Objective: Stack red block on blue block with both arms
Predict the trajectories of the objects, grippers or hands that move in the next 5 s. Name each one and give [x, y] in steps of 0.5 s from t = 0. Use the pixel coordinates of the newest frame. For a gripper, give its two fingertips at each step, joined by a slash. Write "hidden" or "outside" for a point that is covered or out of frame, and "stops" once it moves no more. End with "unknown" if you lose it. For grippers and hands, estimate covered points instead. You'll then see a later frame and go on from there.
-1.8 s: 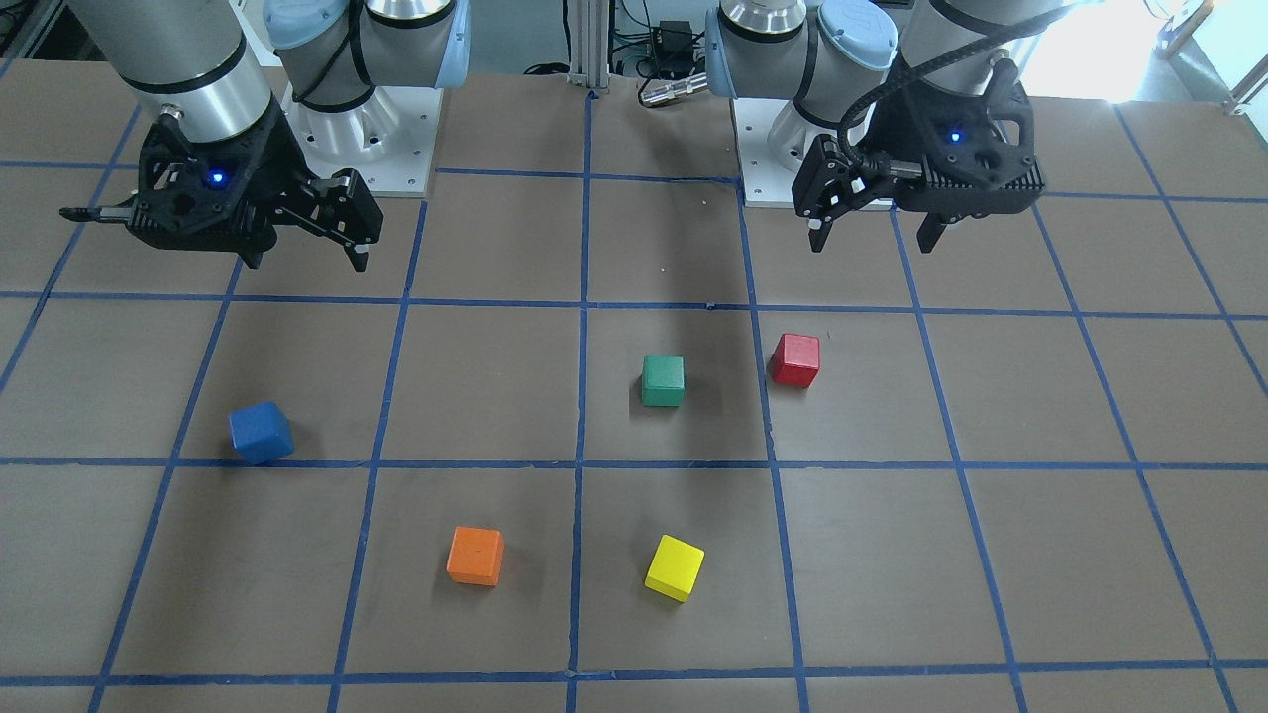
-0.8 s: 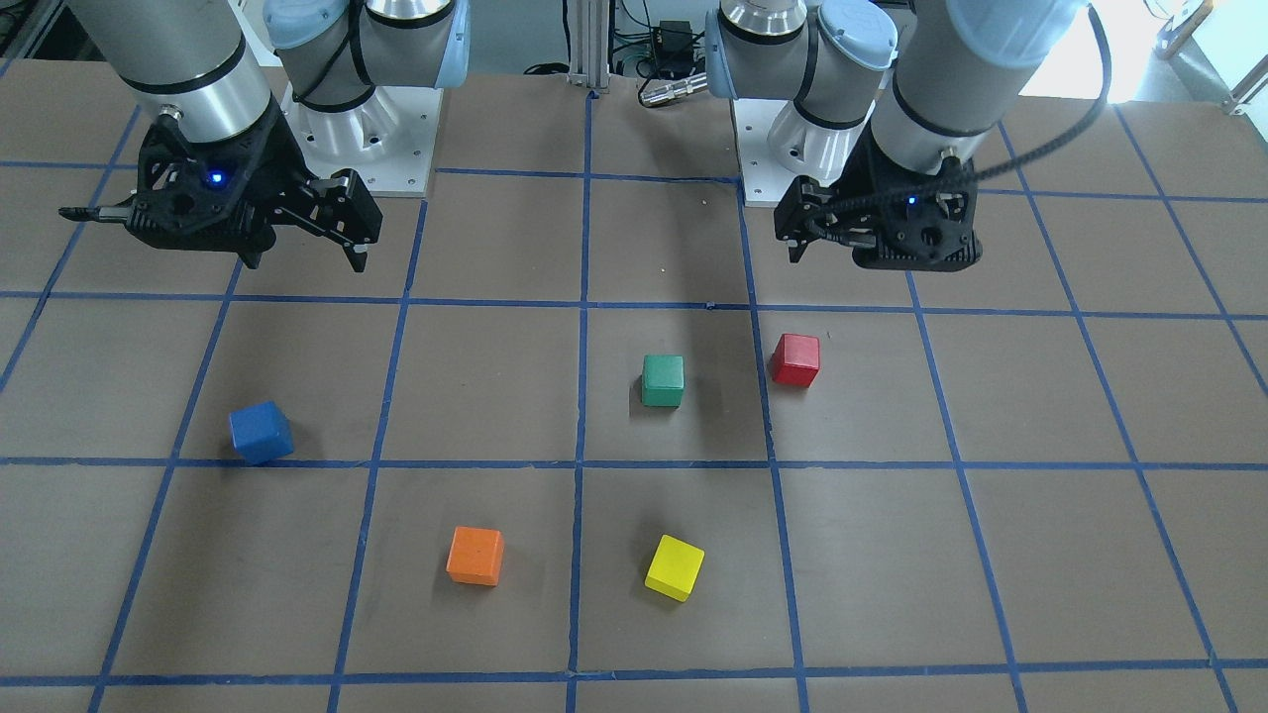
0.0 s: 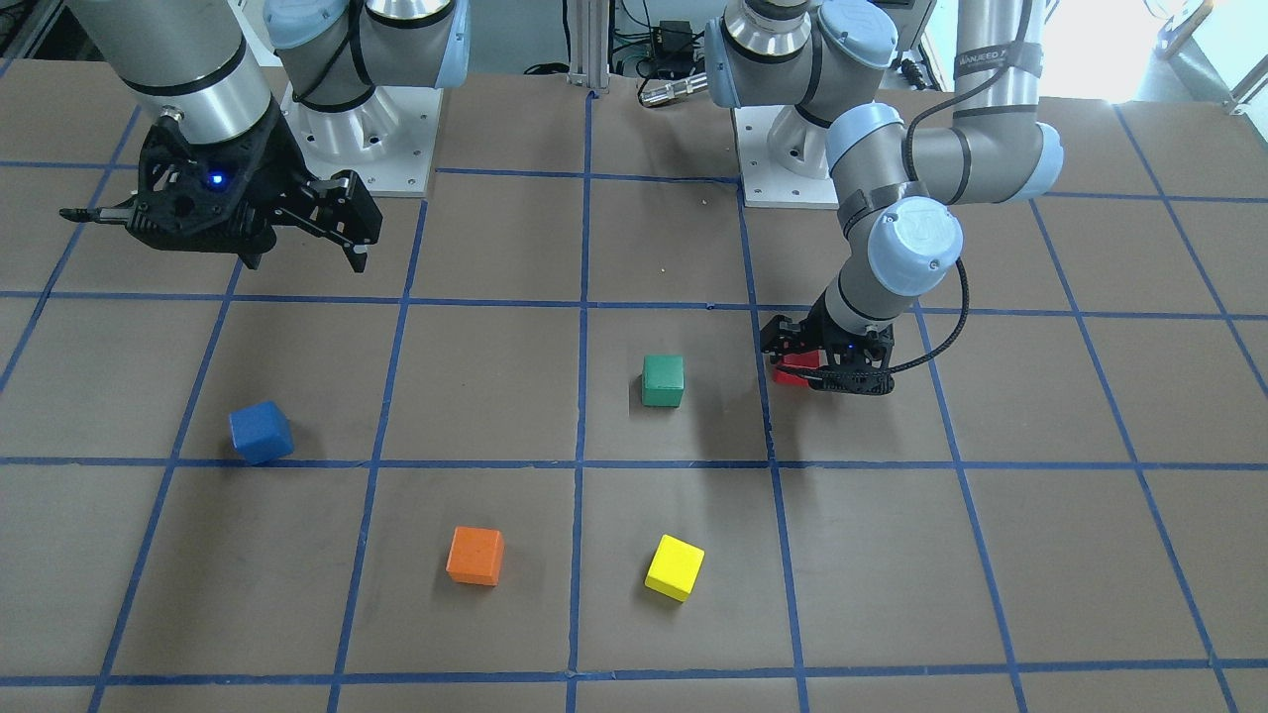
red block: [796, 362] [790, 376] [783, 390] [760, 406] [687, 430] [614, 454] [578, 466] stops
robot's left gripper: [839, 361]/[776, 357] [826, 365]/[767, 360] [818, 386]/[781, 382] [778, 417]/[736, 414] [666, 444]/[621, 439] [609, 459]/[567, 455] [616, 465]/[546, 458] [692, 436]/[611, 427] [859, 353]/[766, 340] [876, 274]/[780, 259] [878, 256]/[782, 240]
robot's right gripper: [353, 264]/[254, 259] [354, 265]/[256, 260] [355, 265]/[256, 260] [354, 265]/[255, 260] [353, 265]/[254, 260] [353, 265]/[255, 260] [355, 261]/[257, 256] [361, 283]/[266, 278] [385, 330]/[292, 329] [496, 405]/[407, 419] [581, 438]/[502, 461]

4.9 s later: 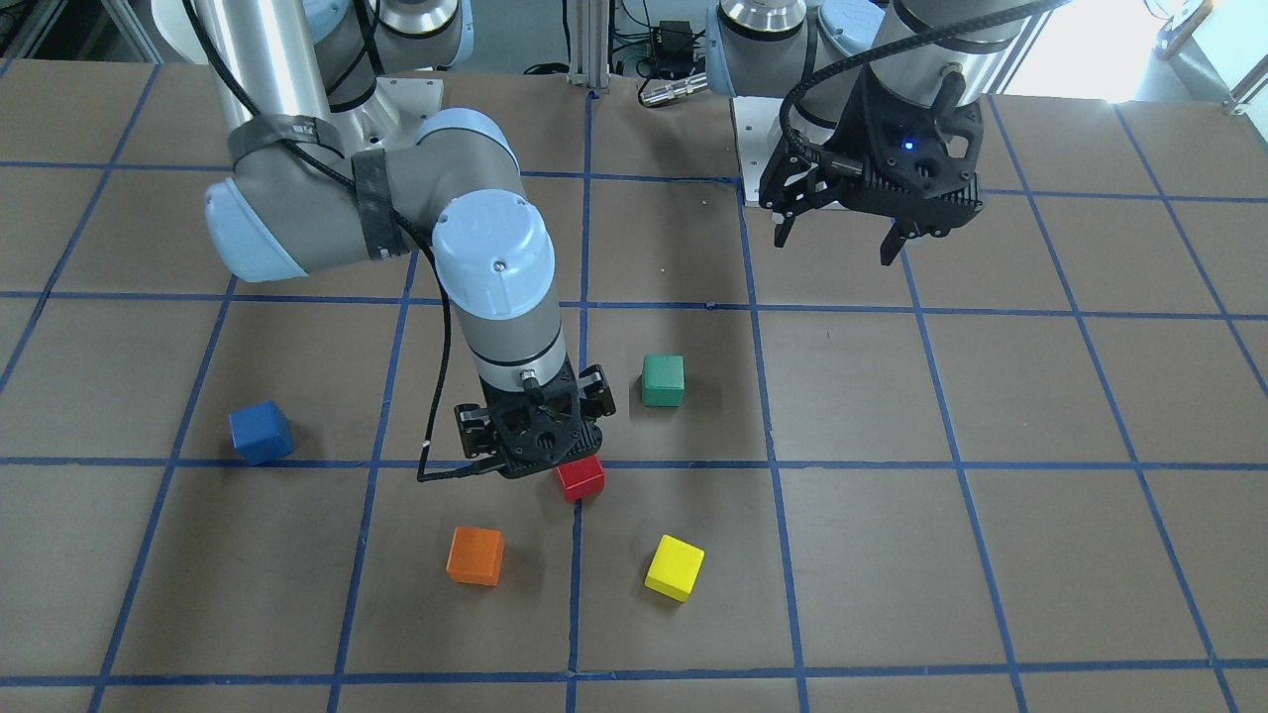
red block: [578, 471] [578, 471] [578, 471] [575, 469] [553, 462] [429, 427] [336, 413] [273, 418] [231, 422] stops
robot's left gripper: [879, 257]/[783, 241] [874, 252]/[778, 236] [865, 258]/[772, 242] [866, 279]/[773, 264] [874, 261]/[781, 247] [906, 274]/[815, 270] [938, 268]/[846, 268] [871, 235]/[775, 228] [876, 228]/[781, 214] [892, 230]/[797, 216] [926, 210]/[828, 202]
robot's right gripper: [575, 435]/[495, 458] [598, 453]/[526, 478] [605, 456]/[538, 481] [592, 461]/[552, 476] [550, 432]/[504, 445] [399, 398]/[347, 409] [274, 389]/[223, 406] [234, 399]/[184, 420] [243, 406]/[194, 425] stops

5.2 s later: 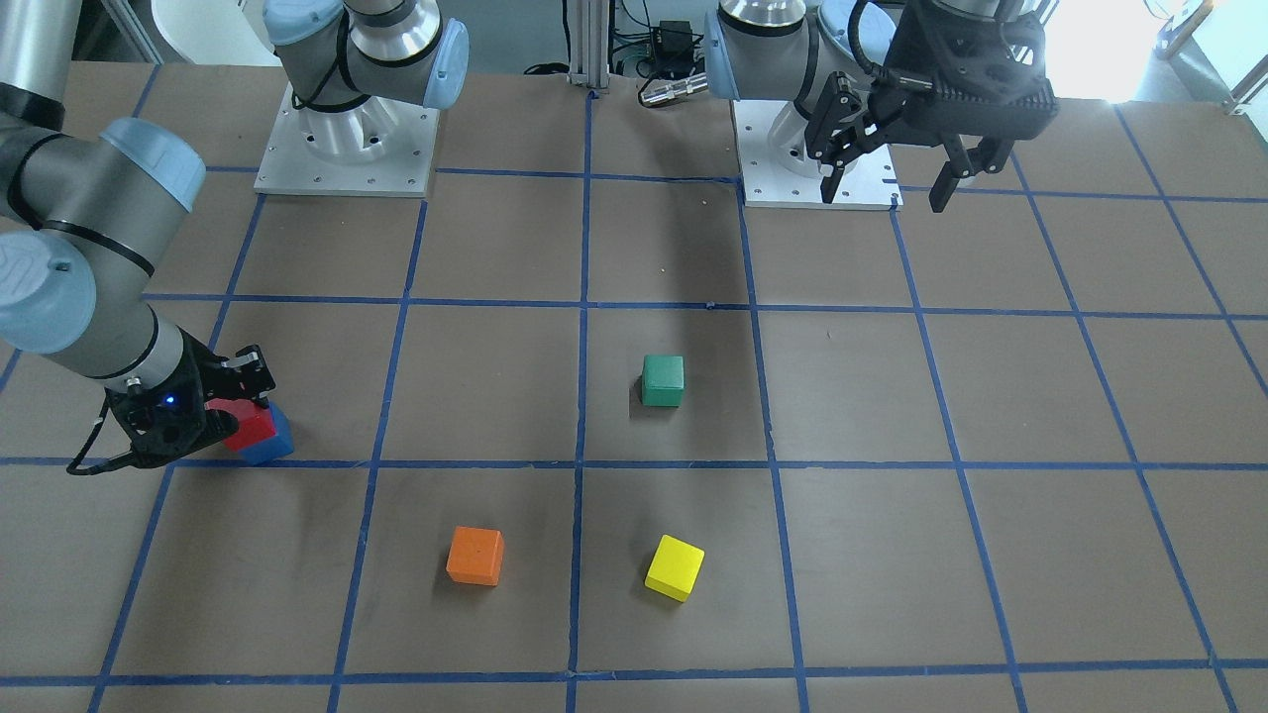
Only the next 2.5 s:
robot's right gripper: [251, 401]/[201, 422] [257, 395]/[176, 422] [231, 359]/[138, 377] [318, 300]/[215, 312] [376, 281]/[275, 293] [380, 278]/[281, 290]

